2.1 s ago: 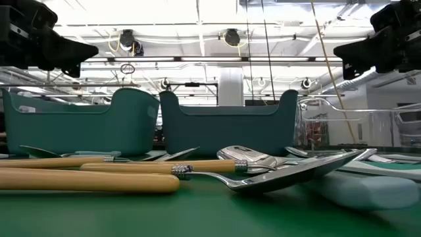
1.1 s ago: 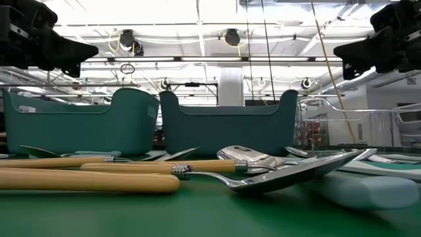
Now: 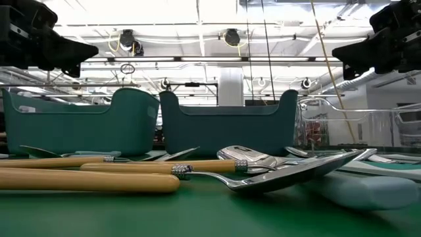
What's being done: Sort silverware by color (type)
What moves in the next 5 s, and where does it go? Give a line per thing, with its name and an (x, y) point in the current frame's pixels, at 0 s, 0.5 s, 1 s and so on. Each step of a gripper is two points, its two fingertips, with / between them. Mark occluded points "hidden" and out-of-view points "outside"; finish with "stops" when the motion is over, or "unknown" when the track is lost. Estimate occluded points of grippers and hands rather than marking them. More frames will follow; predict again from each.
robot's left gripper: (98, 52)/(97, 51) (98, 52)/(97, 51) (98, 52)/(97, 51) (97, 52)/(97, 51) (98, 52)/(97, 51) (97, 47)/(96, 46) (96, 36)/(95, 35) outside outside outside outside
robot's right gripper: (336, 61)/(335, 61) (336, 59)/(335, 59) (335, 31)/(335, 31) outside outside outside outside outside (393, 18)/(393, 18) outside outside

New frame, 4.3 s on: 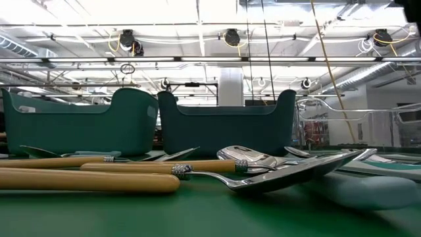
grey-handled spoon: (382, 159) (382, 159) (377, 150) (372, 140) (365, 84) (351, 33) (315, 42) (289, 50) (280, 42) (284, 36) (312, 40)
robot's right gripper: outside outside outside outside outside (346, 41)/(346, 42) (303, 46)/(303, 47) (285, 57)/(285, 58) (277, 46)/(277, 47) (280, 40)/(280, 41) (311, 44)/(310, 44)

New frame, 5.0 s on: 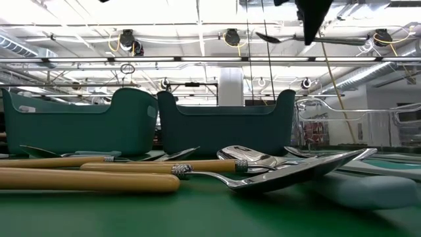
grey-handled spoon: (312, 40) (305, 39) (283, 41) (299, 57) (325, 77) (334, 98) (338, 119) (342, 141) (345, 147) (348, 150) (349, 151)
robot's left gripper: outside outside (133, 2)/outside (134, 14)/(136, 4) (141, 24)/(143, 15) (146, 25)/(147, 15) (143, 17)/(145, 6) (151, 3)/outside (152, 7)/outside (152, 7)/outside (154, 4)/outside
robot's right gripper: (311, 44)/(310, 44) (307, 42)/(307, 43) (285, 46)/(284, 47) (289, 59)/(289, 60) (319, 78)/(318, 78) (341, 105)/(340, 105) (337, 127)/(336, 127) (341, 138)/(341, 137) (345, 144)/(344, 143) (334, 118)/(335, 118) (331, 73)/(335, 78)

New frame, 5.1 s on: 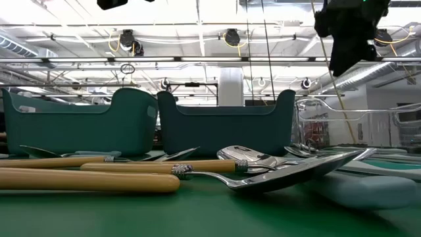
wooden-handled spoon: (91, 161) (91, 161) (91, 161) (91, 161) (91, 161) (91, 161) (91, 161) (91, 161) (91, 161) (101, 161) (117, 143)
robot's left gripper: outside outside outside outside outside outside (103, 58)/(103, 40) (104, 142)/(110, 137) (105, 170)/(108, 173) (147, 167)/(147, 167) (156, 155)/(156, 155)
robot's right gripper: (331, 68)/(334, 74) (348, 60)/(350, 68) (377, 80)/(375, 85) (364, 96)/(361, 100) (359, 106)/(354, 111) (385, 101)/(375, 107) outside/(411, 84) (414, 49)/(400, 64) (416, 60)/(402, 72) (404, 62)/(392, 72) (405, 62)/(393, 72)

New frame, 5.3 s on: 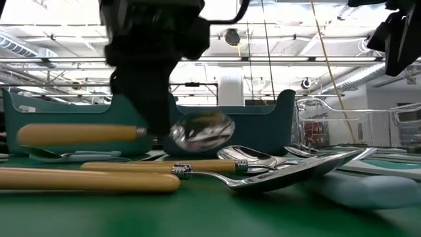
wooden-handled spoon: (126, 133) (174, 77) (211, 39) (223, 46) (223, 69) (228, 92) (232, 111) hidden hidden hidden hidden
robot's left gripper: (168, 132)/(168, 132) (210, 71)/(210, 71) (233, 30)/(233, 30) (233, 43)/(233, 43) (232, 75)/(232, 75) (234, 110)/(234, 110) (243, 114)/(243, 114) (237, 130)/(238, 129) (246, 84)/(248, 83) (246, 43)/(248, 40) (247, 60)/(248, 57)
robot's right gripper: (405, 60)/(394, 71) (417, 47)/(404, 62) (389, 23)/(381, 40) (389, 18)/(384, 35) (370, 21)/(372, 36) (359, 24)/(363, 37) (353, 34)/(358, 46) (356, 40)/(360, 50) (378, 33)/(378, 46) (398, 19)/(393, 35) outside/(416, 33)

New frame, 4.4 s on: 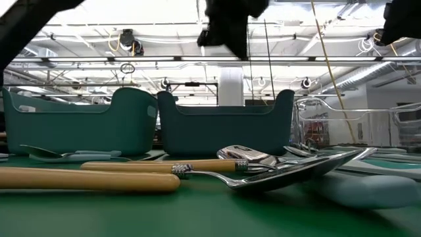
blue-handled spoon: (70, 154) (70, 154) (70, 154) (70, 154) (70, 154) (70, 154) (74, 154) (92, 153) (91, 150) (84, 146) (91, 118)
light blue-handled utensil: (80, 158) (80, 158) (80, 158) (80, 158) (80, 158) (80, 158) (80, 158) (77, 159) (74, 159) (71, 159) (70, 159)
robot's left gripper: (243, 57)/(245, 54) (255, 39)/(256, 35) (214, 68)/(215, 66) (172, 23)/(172, 21) (104, 83)/(108, 81) (81, 112)/(98, 107) (82, 139)/(101, 135) (90, 167)/(111, 164) (93, 167)/(96, 167) (89, 163)/(93, 162) (104, 130)/(108, 129)
robot's right gripper: (392, 25)/(388, 39) (414, 20)/(406, 37) outside outside outside outside outside outside stops

